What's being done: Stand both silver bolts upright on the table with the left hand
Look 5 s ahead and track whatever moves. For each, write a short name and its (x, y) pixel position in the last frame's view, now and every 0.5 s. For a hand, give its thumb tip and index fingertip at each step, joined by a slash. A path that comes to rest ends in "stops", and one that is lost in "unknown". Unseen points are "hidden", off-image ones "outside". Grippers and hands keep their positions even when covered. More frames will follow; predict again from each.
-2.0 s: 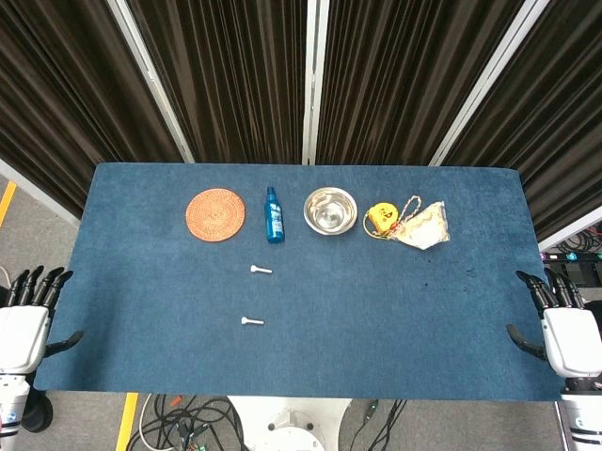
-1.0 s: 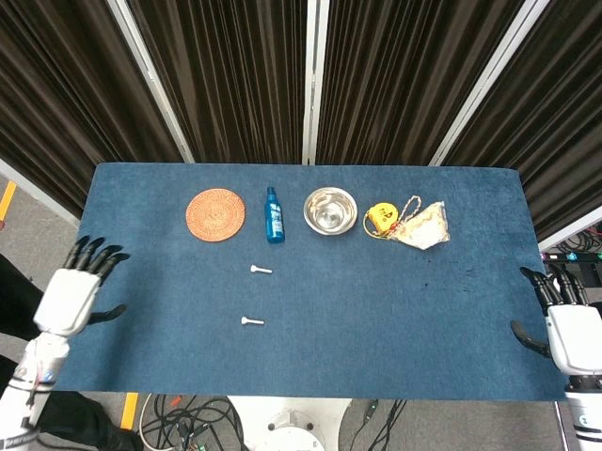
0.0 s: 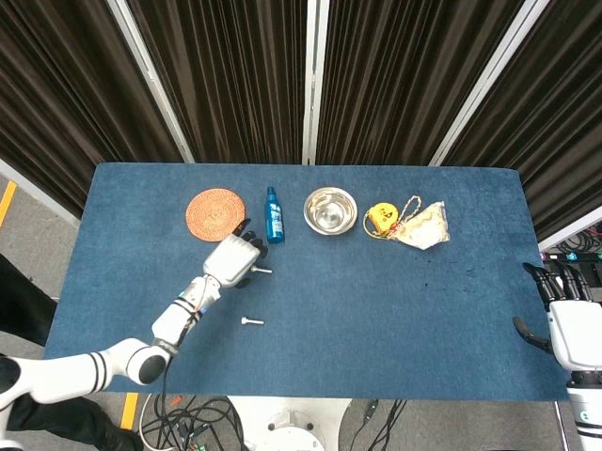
left robot hand: (250, 281)/(266, 253) (258, 279)/(276, 253) (261, 274)/(270, 263) (262, 274)/(269, 265) (262, 274)/(268, 266) (264, 276)/(270, 267) (264, 276)/(270, 266) (261, 273)/(264, 263) (258, 272)/(259, 263) (259, 273)/(260, 253) (243, 287)/(249, 263)
right robot hand: (515, 319)/(523, 264) (519, 320)/(530, 267) (523, 320)/(533, 267) (525, 321)/(536, 269) (524, 322)/(535, 269) (523, 322)/(533, 268) (521, 321)/(531, 267) (519, 320)/(529, 266) stops

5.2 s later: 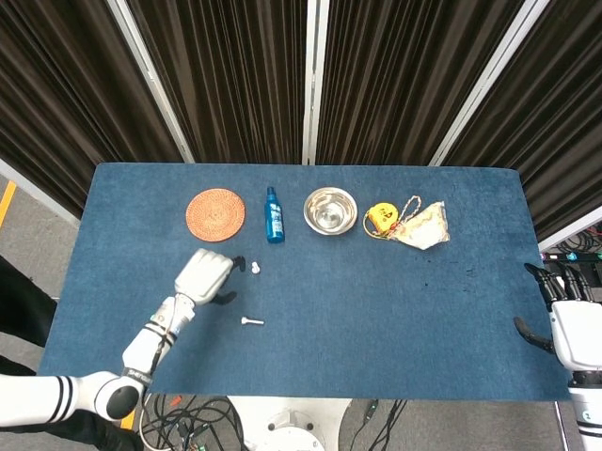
silver bolt: (252, 321) (252, 321) (252, 321) (252, 324) (252, 324) (252, 319) (251, 311) (250, 306) stops
left robot hand: (235, 294)/(243, 269) (250, 328)/(262, 309) (254, 326)/(260, 315) (255, 331)/(260, 321) (256, 330)/(261, 322) (257, 325)/(260, 316) (256, 317)/(258, 307) (254, 311)/(255, 302) (252, 308)/(253, 299) (249, 307)/(252, 294) (246, 309)/(255, 277)

